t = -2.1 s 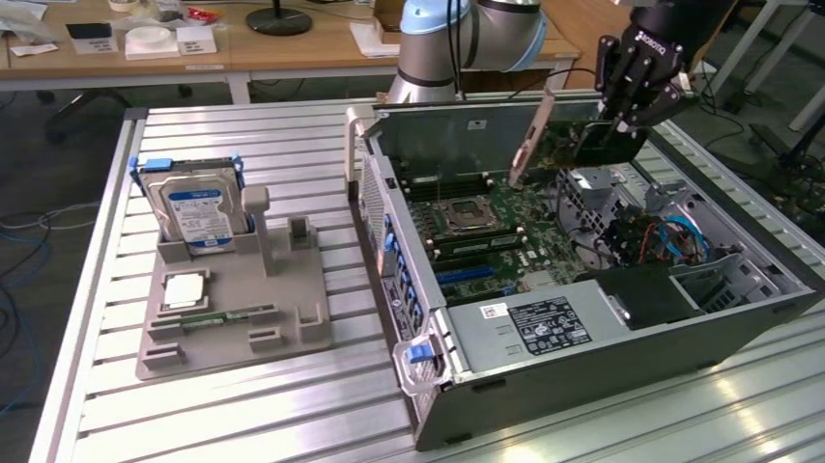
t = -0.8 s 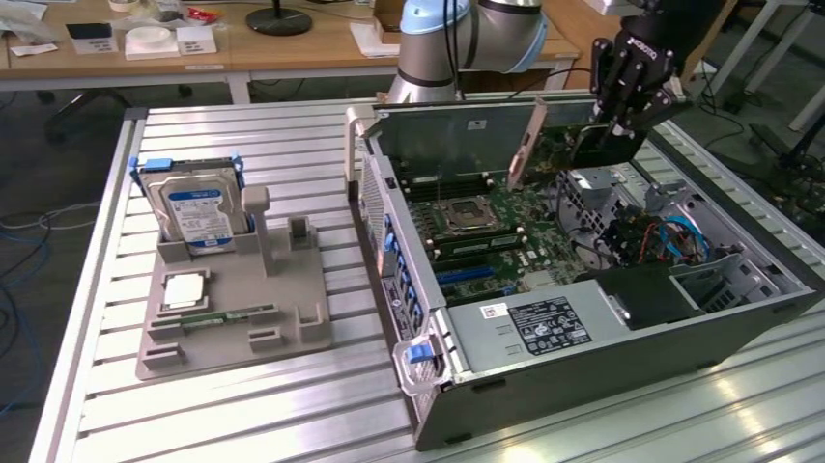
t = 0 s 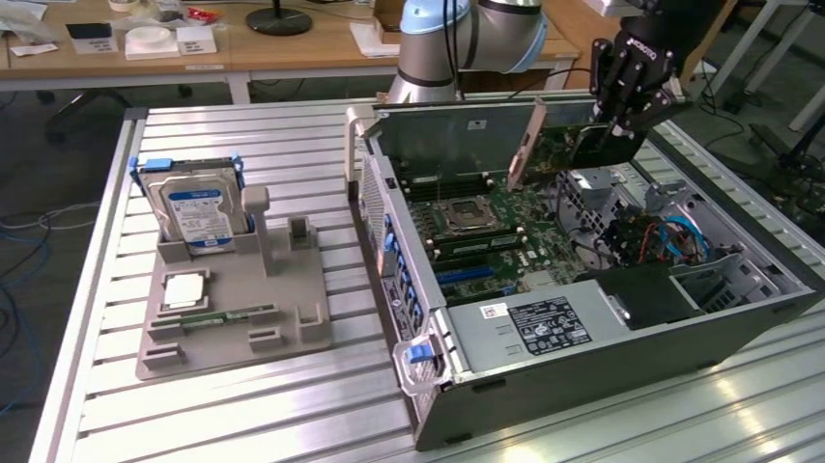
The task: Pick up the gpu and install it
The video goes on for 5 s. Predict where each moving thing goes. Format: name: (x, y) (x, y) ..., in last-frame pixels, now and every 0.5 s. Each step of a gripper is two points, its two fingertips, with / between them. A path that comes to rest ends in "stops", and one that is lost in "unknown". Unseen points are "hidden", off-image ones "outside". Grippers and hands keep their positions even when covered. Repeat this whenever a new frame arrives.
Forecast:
graphics card with metal bracket: (574, 145) (569, 147) (566, 148) (565, 148) (563, 148) (562, 148) (558, 149) (555, 150) stops
gripper: (596, 138)/(604, 147) (592, 139)/(599, 148) (588, 140)/(596, 149) (588, 140)/(596, 149) (588, 140)/(596, 149) (587, 140)/(594, 149) (579, 141)/(587, 150) stops

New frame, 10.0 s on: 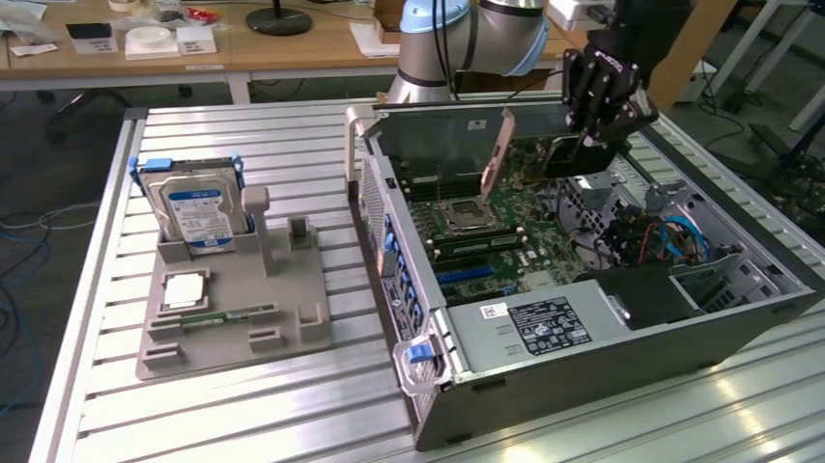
graphics card with metal bracket: (547, 157) (547, 157) (547, 157) (545, 158) (543, 160) (541, 164) (538, 168) (535, 172) (533, 175) (530, 178) (528, 182)
gripper: (569, 148)/(577, 157) (569, 149)/(576, 158) (569, 149)/(576, 158) (568, 151)/(575, 160) (567, 152)/(575, 161) (568, 155)/(575, 164) (564, 160)/(571, 169) (558, 163)/(565, 173) (555, 166)/(562, 175) (555, 166)/(562, 176) (550, 172)/(557, 181)

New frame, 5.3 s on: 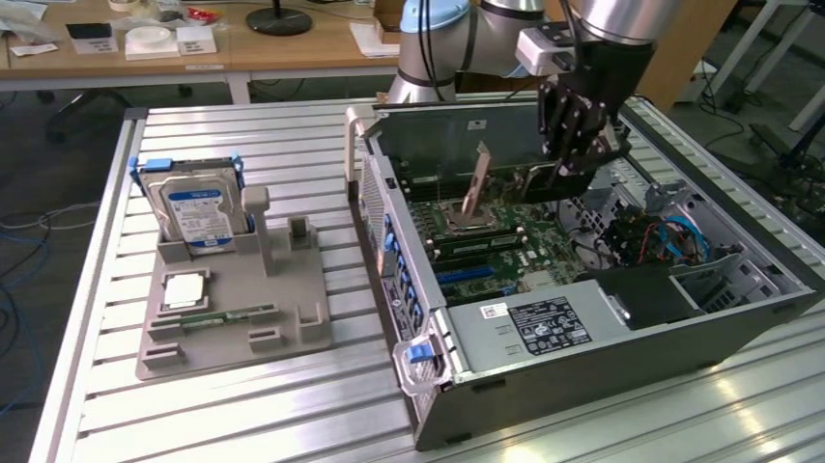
graphics card with metal bracket: (526, 184) (522, 188) (518, 193) (514, 197) stops
gripper: (547, 175)/(554, 184) (544, 179)/(550, 189) (540, 184)/(546, 194) (535, 189)/(541, 199) stops

